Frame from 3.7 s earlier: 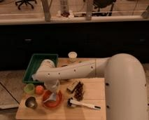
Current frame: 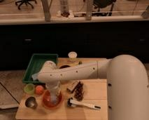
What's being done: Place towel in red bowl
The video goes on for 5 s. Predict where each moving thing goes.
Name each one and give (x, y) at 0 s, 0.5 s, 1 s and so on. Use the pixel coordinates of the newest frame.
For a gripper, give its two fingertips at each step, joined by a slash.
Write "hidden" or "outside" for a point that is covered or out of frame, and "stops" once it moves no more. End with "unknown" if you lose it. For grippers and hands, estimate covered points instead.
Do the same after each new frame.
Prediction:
robot gripper: (53, 98)/(55, 97) (53, 96)/(55, 94) (48, 93)/(59, 95) (46, 91)/(58, 88) (45, 88)/(58, 86) (45, 88)/(57, 85) stops

